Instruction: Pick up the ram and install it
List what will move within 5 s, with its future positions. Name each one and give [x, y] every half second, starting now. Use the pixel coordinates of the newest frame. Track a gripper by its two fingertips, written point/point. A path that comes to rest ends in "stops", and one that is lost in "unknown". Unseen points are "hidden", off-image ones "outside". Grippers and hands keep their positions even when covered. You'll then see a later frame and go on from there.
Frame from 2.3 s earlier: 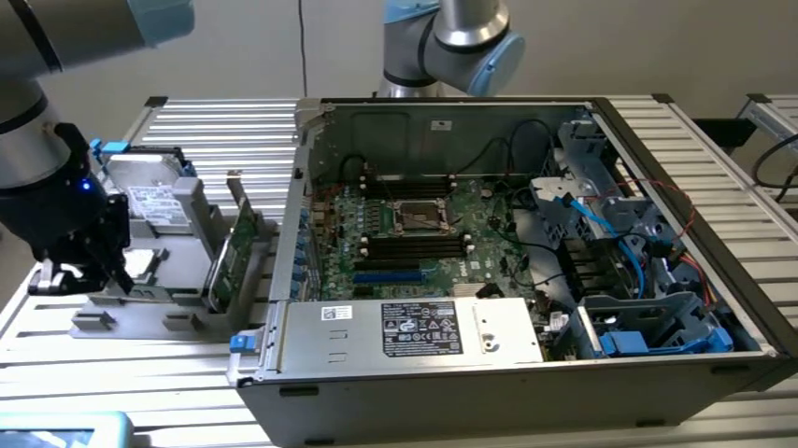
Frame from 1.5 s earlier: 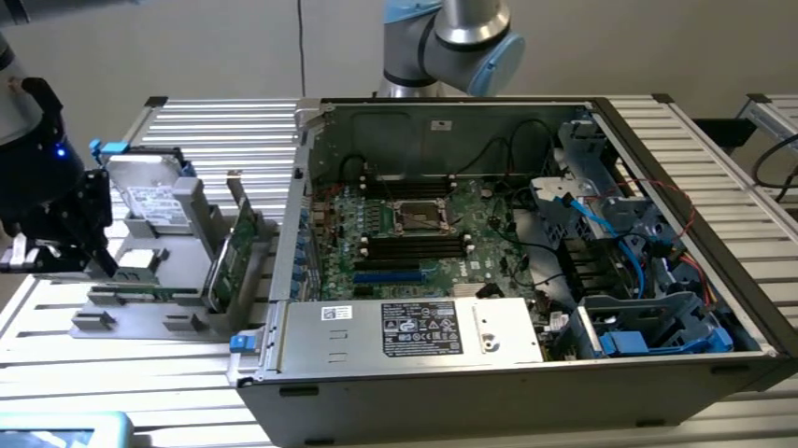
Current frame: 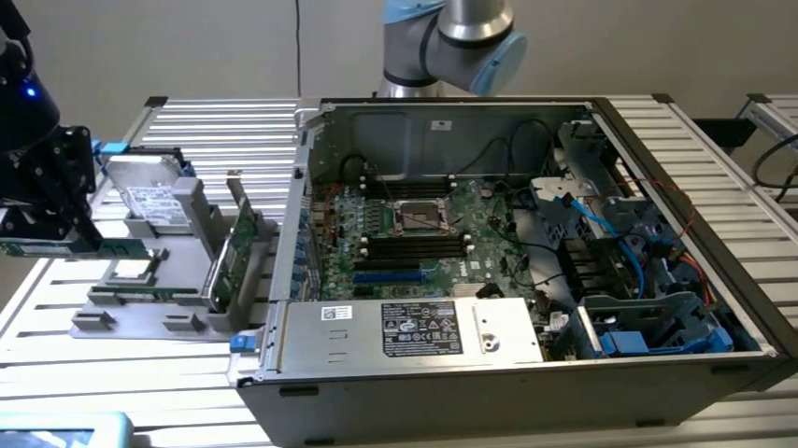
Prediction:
green RAM stick: [74, 248] [82, 241] [100, 239] [113, 234] [128, 228] [146, 222] [170, 219] [195, 217] [220, 215] [245, 213] [271, 212]
gripper: [90, 246]/[88, 250] [99, 240]/[98, 243] [120, 238]/[118, 241] [139, 235]/[137, 238] [147, 224]/[146, 227] [169, 219]/[167, 222] [195, 217]/[194, 220] [220, 215]/[219, 218] [245, 212]/[245, 216] [270, 210]/[269, 214] [296, 209]/[296, 212]

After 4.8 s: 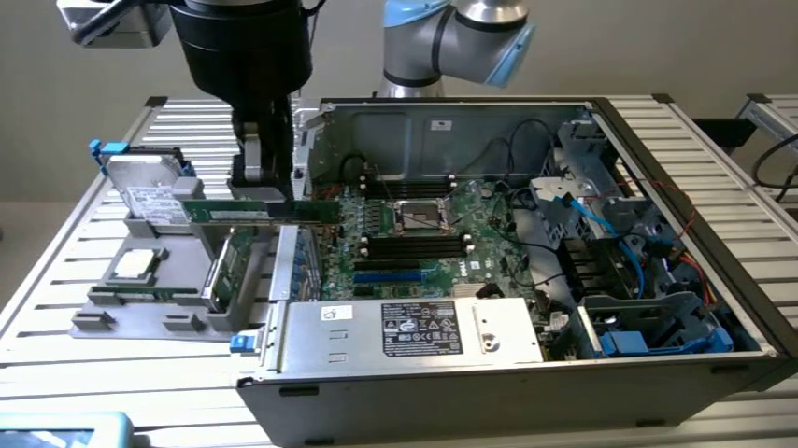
green RAM stick: [261, 212] [287, 211] [314, 210] [341, 210] [362, 207] [377, 203] [392, 198] [406, 194] [412, 190] [415, 186] [418, 183]
gripper: [286, 210]/[285, 213] [311, 209]/[311, 212] [337, 208]/[337, 211] [363, 208]/[363, 211] [388, 208]/[389, 211] [410, 205]/[411, 208] [421, 198]/[422, 201] [425, 191]/[426, 194] [430, 189]/[430, 191] [432, 183]/[433, 186] [432, 181]/[433, 183]

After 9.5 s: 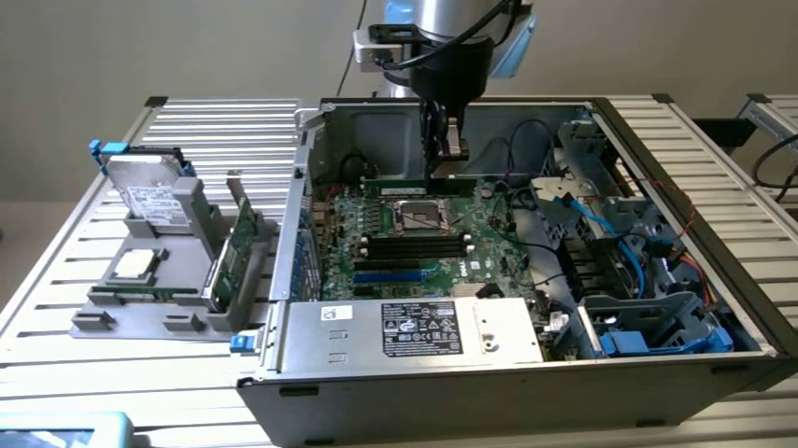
green RAM stick: [419, 188] [419, 193] [419, 196] [419, 197] [419, 199] [419, 200] [420, 204] [420, 209] [420, 214] [420, 218] [419, 222]
gripper: [433, 186]/[434, 188] [433, 191]/[434, 193] [433, 193]/[434, 195] [432, 195]/[433, 197] [432, 198]/[433, 200] [432, 199]/[433, 201] [433, 202]/[433, 204] [433, 207]/[433, 209] [432, 212]/[433, 214] [432, 217]/[432, 219] [431, 219]/[431, 221]

